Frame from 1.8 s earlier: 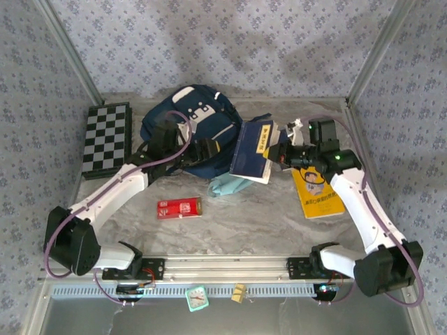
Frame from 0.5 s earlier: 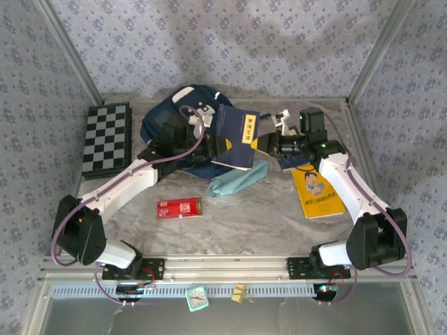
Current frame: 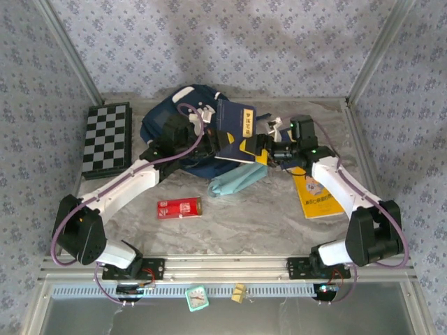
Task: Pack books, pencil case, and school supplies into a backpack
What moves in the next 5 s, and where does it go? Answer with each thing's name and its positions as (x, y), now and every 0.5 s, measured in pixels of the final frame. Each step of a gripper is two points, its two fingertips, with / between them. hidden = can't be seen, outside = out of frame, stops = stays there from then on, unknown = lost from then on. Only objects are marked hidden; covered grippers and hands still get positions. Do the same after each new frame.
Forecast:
thick navy book with yellow label: (236, 131) (236, 130) (236, 133) (275, 144) (278, 146) (278, 147) (272, 148) (260, 149) (247, 149) (231, 141) (208, 134)
navy backpack: (193, 131) (193, 131) (193, 131) (193, 131) (193, 131) (194, 131) (194, 132) (193, 135) (192, 137) (198, 137) (203, 133)
left gripper: (234, 138)/(232, 142) (235, 137)/(233, 140) (233, 139)/(231, 142) (223, 135)/(221, 144) (222, 150)/(218, 155) (227, 150)/(223, 155) (225, 146)/(221, 150) (217, 136)/(214, 139) (211, 125)/(208, 128) (210, 110)/(207, 113) (213, 105)/(210, 107)
right gripper: (240, 147)/(256, 160) (239, 140)/(250, 151) (242, 144)/(245, 147) (276, 151)/(278, 155) (280, 154)/(282, 158) (280, 155)/(282, 158) (275, 156)/(277, 159) (264, 157)/(266, 160) (252, 155)/(254, 158) (236, 146)/(238, 149) (213, 136)/(215, 139)

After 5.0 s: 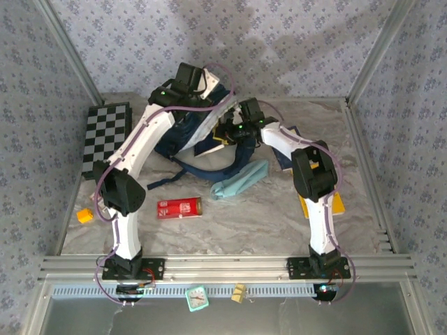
thick navy book with yellow label: (208, 134) (199, 137) (199, 135) (198, 131) (191, 128) hidden hidden hidden hidden hidden hidden
navy backpack: (203, 133) (203, 133) (203, 134) (201, 134) (192, 132) (187, 132) stops
yellow cartoon book: (318, 191) (318, 191) (318, 191) (318, 191) (318, 191) (318, 191) (318, 191) (315, 191) (299, 191) (295, 191) (294, 191)
left gripper: (213, 105)/(210, 107) (213, 105)/(210, 107) (213, 105)/(210, 108) (210, 107)/(207, 109) (203, 112)/(200, 115) (221, 129)/(217, 133) (262, 153)/(259, 159) (277, 169)/(276, 174) (275, 171)/(274, 176) (278, 178)/(277, 183) (279, 184)/(278, 188)
right gripper: (213, 136)/(215, 139) (221, 142)/(228, 149) (213, 148)/(216, 152) (217, 142)/(219, 145) (226, 135)/(228, 139) (268, 143)/(272, 150) (313, 161)/(327, 181) (319, 175)/(332, 195) (298, 180)/(315, 204) (296, 185)/(313, 206) (295, 187)/(312, 206)

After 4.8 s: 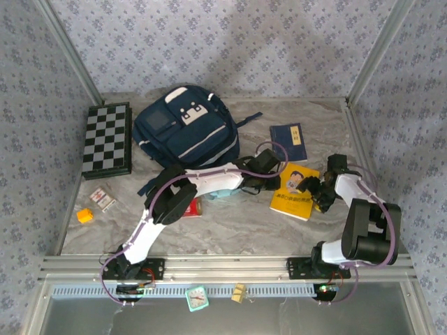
yellow cartoon book: (295, 191) (293, 191) (290, 191) (289, 190) (288, 188) (276, 165) (263, 142) (259, 135) (255, 130) stops
left gripper: (280, 184)/(279, 188) (279, 185)/(277, 189) (277, 186)/(276, 190) (277, 185)/(275, 189) (277, 185)/(276, 189) (263, 160)/(262, 169) (249, 135)/(249, 148) (248, 137)/(247, 145) stops
right gripper: (297, 188)/(314, 207) (293, 187)/(311, 205) (291, 186)/(307, 202) (295, 191)/(303, 199) (298, 191)/(302, 195) (288, 171)/(292, 176) (279, 151)/(281, 156) (273, 148)/(277, 156) (268, 147)/(273, 156) (266, 147)/(271, 154) (265, 147)/(268, 153)

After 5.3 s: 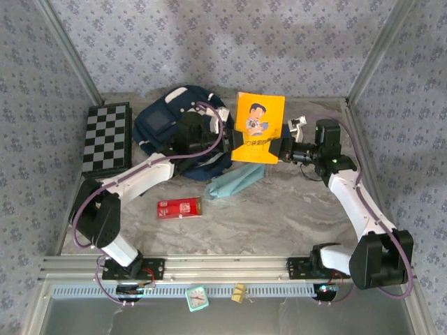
yellow cartoon book: (258, 128) (277, 146) (283, 146) (272, 147) (254, 147) (212, 142) (193, 139) (194, 140) (193, 138) (192, 137) hidden
left gripper: (249, 138)/(247, 143) (227, 144)/(223, 151) (226, 153)/(221, 158) (214, 139)/(211, 143) (204, 127)/(202, 130) (200, 121)/(197, 124) (198, 121)/(196, 124) (198, 121)/(196, 124) (198, 121)/(196, 124) (199, 129)/(196, 131) (208, 141)/(206, 146)
right gripper: (264, 147)/(267, 151) (277, 160)/(280, 163) (282, 160)/(285, 163) (273, 160)/(276, 163) (257, 159)/(260, 162) (217, 151)/(219, 154) (197, 146)/(199, 149) (200, 150)/(204, 155) (198, 158)/(200, 162) (208, 150)/(211, 154) (244, 151)/(246, 155)

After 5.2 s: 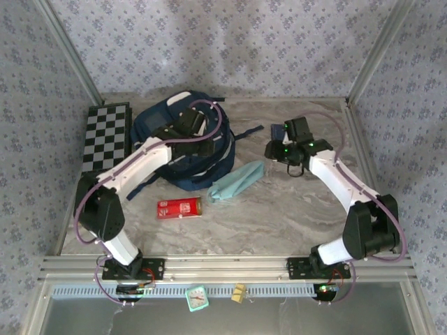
left gripper: (214, 146)/(212, 153) (241, 142)/(239, 148) (267, 138)/(266, 144) (282, 135)/(280, 141) (270, 136)/(268, 141) (266, 138)/(263, 143) (266, 140)/(264, 144) (267, 141)/(265, 145) (268, 141)/(266, 145) (269, 139)/(267, 144) (261, 129)/(261, 136)
right gripper: (265, 153)/(267, 157) (276, 150)/(282, 158) (287, 148)/(297, 159) (291, 146)/(304, 160) (284, 150)/(296, 161) (291, 146)/(302, 157) (288, 146)/(298, 156) (285, 146)/(293, 154) (284, 146)/(290, 152) (287, 144)/(291, 149) (291, 138)/(293, 141)

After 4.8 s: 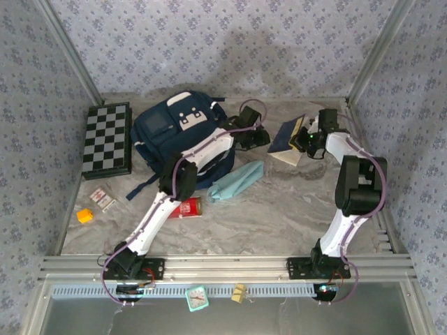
thin navy book with yellow label: (288, 140) (288, 143) (260, 134) (234, 128) (230, 126) (226, 123) (229, 120) (229, 120) (235, 124) (246, 131) (263, 154)
left gripper: (270, 138)/(268, 142) (246, 120)/(245, 131) (223, 119)/(215, 139) (221, 118)/(213, 137) (220, 120)/(214, 133) (218, 122)/(215, 129) (221, 120)/(219, 125) (223, 121)/(221, 125) (221, 125)/(220, 132) (219, 128)/(220, 140) (223, 163)/(219, 171)
right gripper: (289, 143)/(292, 147) (287, 132)/(289, 135) (262, 127)/(264, 130) (241, 123)/(243, 127) (239, 127)/(245, 133) (237, 132)/(246, 139) (235, 129)/(249, 143) (236, 125)/(247, 137) (244, 128)/(250, 135) (255, 136)/(257, 139) (269, 159)/(271, 162)

